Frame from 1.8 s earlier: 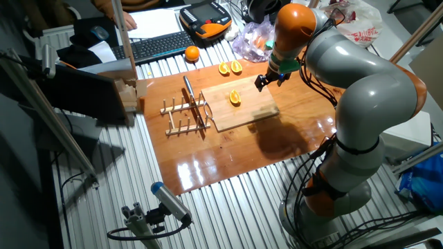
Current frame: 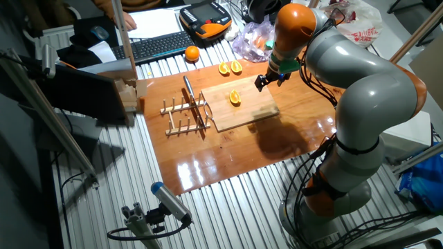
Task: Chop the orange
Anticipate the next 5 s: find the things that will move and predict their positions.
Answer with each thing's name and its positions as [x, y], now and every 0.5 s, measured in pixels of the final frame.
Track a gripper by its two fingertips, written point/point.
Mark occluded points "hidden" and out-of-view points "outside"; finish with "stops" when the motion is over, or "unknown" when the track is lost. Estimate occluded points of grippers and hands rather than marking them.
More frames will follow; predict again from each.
gripper: [259, 91]/[276, 86] [259, 91]/[276, 86] [259, 91]/[276, 86] [261, 91]/[273, 87] [264, 92]/[270, 89] [267, 91]/[267, 91] [266, 91]/[266, 91] [266, 90]/[266, 90] [257, 83]/[257, 83] [245, 90]/[245, 90] [235, 98]/[235, 98]

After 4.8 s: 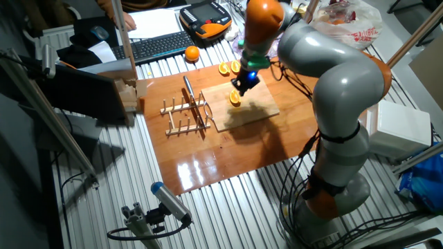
gripper: [240, 96]/[240, 96] [229, 99]/[229, 99] [226, 100]/[226, 100] [222, 98]/[222, 98] [207, 99]/[209, 98] [193, 101]/[201, 99] [190, 104]/[200, 102] [189, 107]/[199, 104] [192, 108]/[198, 106] [196, 107]/[197, 107] [198, 102]/[198, 102]

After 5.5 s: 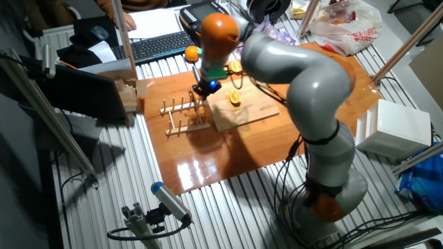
steel kitchen knife: [203, 94] [213, 87] [223, 87] [230, 88] [231, 89] [231, 88] [232, 85] [233, 85] stops
gripper: [204, 98]/[205, 98] [215, 91]/[216, 91] [224, 91]/[225, 91] [231, 93]/[232, 92] [231, 93]/[231, 93] [231, 92]/[231, 92] [237, 85]/[238, 85] [237, 86]/[237, 86] stops

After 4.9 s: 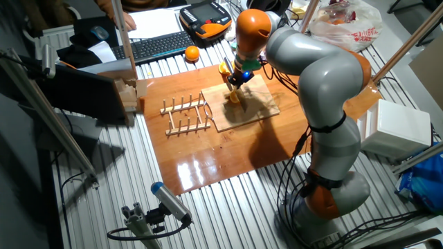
gripper: [236, 88]/[236, 88] [236, 88]/[236, 88] [236, 89]/[236, 89] [236, 90]/[236, 90] [236, 90]/[236, 90] [235, 91]/[235, 91] [235, 92]/[235, 92] [235, 93]/[235, 93] [234, 94]/[235, 94] stops

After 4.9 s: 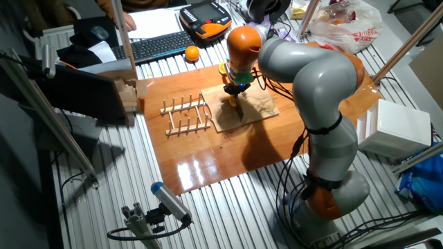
steel kitchen knife: [234, 94] [233, 93] [233, 91] [232, 90] [232, 89] [231, 88] [231, 88] [229, 88] [228, 88] stops
gripper: [233, 97]/[234, 97] [232, 96]/[232, 96] [231, 95]/[232, 95] [232, 96]/[233, 96] [231, 94]/[232, 94] [231, 93]/[231, 93] [232, 93]/[232, 93] [230, 91]/[231, 90] [225, 93]/[225, 93] stops

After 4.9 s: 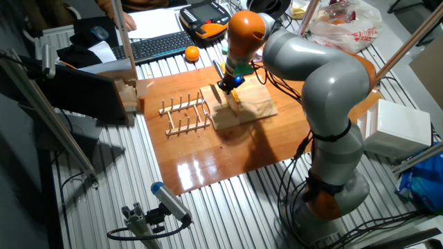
steel kitchen knife: [226, 89] [219, 89] [213, 88] [207, 87] [204, 90] [202, 92] [201, 95] [200, 97] [199, 98] stops
gripper: [226, 94]/[227, 93] [225, 93]/[225, 93] [215, 90]/[216, 90] [207, 94]/[208, 93] [205, 96]/[206, 96] [203, 99]/[203, 99] [201, 102]/[202, 102] [200, 102]/[200, 102] stops

